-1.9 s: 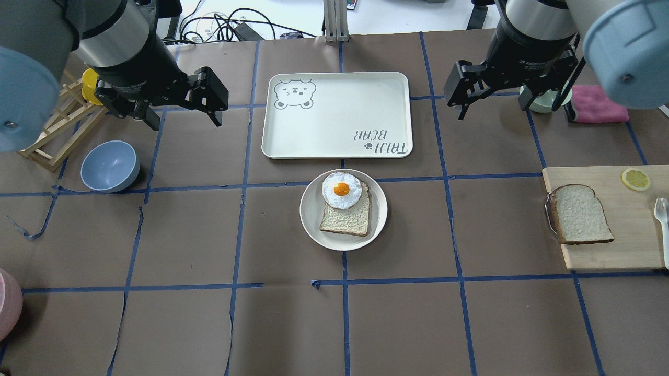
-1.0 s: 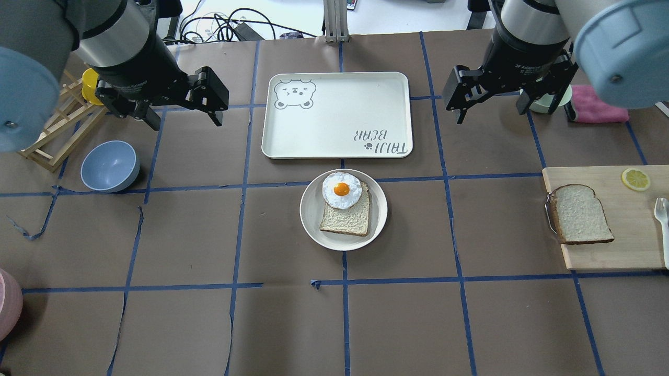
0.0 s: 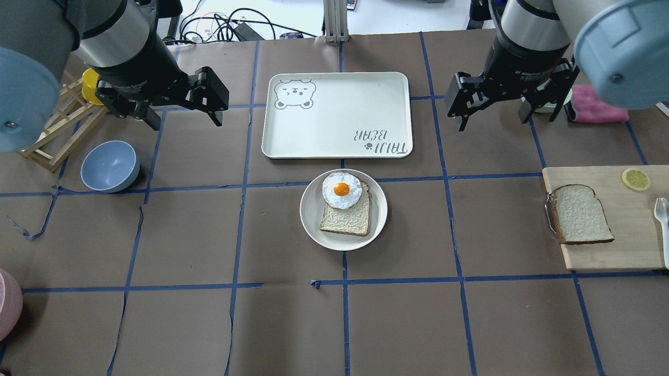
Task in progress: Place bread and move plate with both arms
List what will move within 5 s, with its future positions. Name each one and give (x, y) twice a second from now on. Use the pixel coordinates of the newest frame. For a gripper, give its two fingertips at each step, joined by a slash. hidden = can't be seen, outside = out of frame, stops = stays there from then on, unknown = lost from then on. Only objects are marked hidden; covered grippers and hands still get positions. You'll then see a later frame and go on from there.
robot's right gripper: (461, 126)/(519, 119) (462, 126)/(519, 120) (480, 138)/(537, 130) (524, 182)/(574, 177) (539, 219)/(584, 216) (545, 228)/(585, 225) (553, 231)/(573, 229) (560, 230)/(565, 230) (566, 216)/(566, 216) (562, 214)/(563, 214) (558, 217)/(568, 216)

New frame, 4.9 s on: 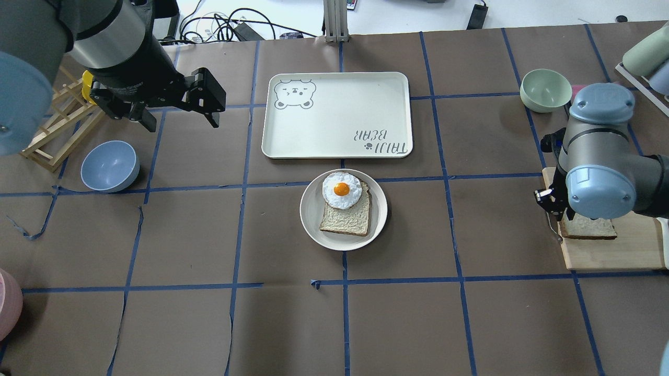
dark-crusted bread slice: (584, 210) (584, 210) (584, 210) (585, 210) (585, 208) (587, 205) (582, 203) (567, 198) (487, 173) (400, 171) (353, 190)
robot's right gripper: (558, 217)/(568, 216) (552, 217)/(572, 215) (555, 218)/(571, 216) (561, 219)/(567, 218) (564, 217)/(564, 217) (567, 213)/(568, 212) (572, 210)/(573, 210) (557, 200)/(558, 199) (474, 174)/(475, 173) (379, 169)/(379, 169) (340, 186)/(341, 186)

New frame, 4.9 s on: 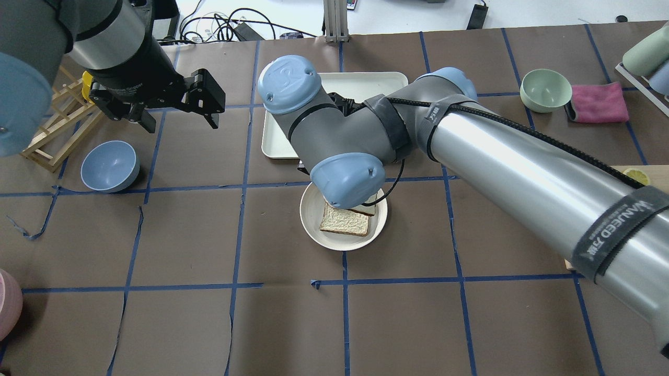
dark-crusted bread slice: (353, 189) (353, 195) (353, 200) (352, 206) (352, 206) (352, 206) (352, 206) (352, 206) (354, 205) (352, 194) (345, 151)
round white plate: (343, 209) (343, 209) (343, 209) (343, 209) (343, 209) (343, 209) (343, 209) (343, 209) (345, 208) (344, 198) (338, 159)
pale bread slice: (346, 209) (346, 209) (346, 209) (346, 209) (346, 209) (346, 209) (346, 209) (346, 209) (348, 208) (346, 198) (340, 158)
fried egg: hidden hidden hidden hidden (342, 190) (342, 190) (342, 190) (342, 190) (343, 189) (340, 179) (332, 140)
robot's left gripper: (156, 128)/(214, 123) (156, 128)/(214, 123) (156, 128)/(214, 123) (165, 141)/(220, 136) (197, 173)/(243, 165) (236, 203)/(272, 192) (272, 210)/(304, 200) (287, 217)/(308, 210) (302, 215)/(309, 213) (303, 205)/(305, 205) (298, 172)/(300, 171)
robot's right gripper: (342, 184)/(342, 184) (338, 195)/(338, 195) (335, 203)/(336, 203) (331, 201)/(337, 202) (342, 149)/(378, 151) (404, 101)/(452, 95) (435, 110)/(489, 97) (438, 116)/(492, 104) (444, 105)/(499, 96) (446, 108)/(502, 100) (455, 107)/(512, 99)

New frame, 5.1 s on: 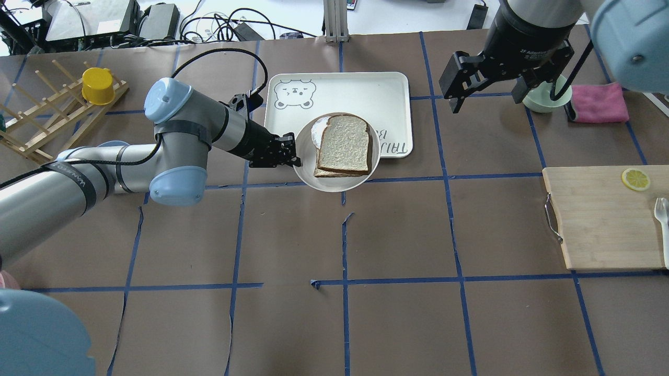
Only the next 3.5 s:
dark-crusted bread slice: (344, 144) (339, 124) (335, 106) stops
round white plate: (337, 153) (333, 131) (330, 112) stops
pale bread slice: (339, 151) (335, 130) (333, 111) stops
fried egg: (330, 134) (328, 115) (326, 97) stops
robot's left gripper: (297, 164)/(299, 163) (293, 130)/(294, 129) (293, 122)/(295, 121) (293, 124)/(297, 122) (265, 127)/(293, 114) (218, 131)/(259, 118) (172, 126)/(223, 116) (149, 127)/(205, 119)

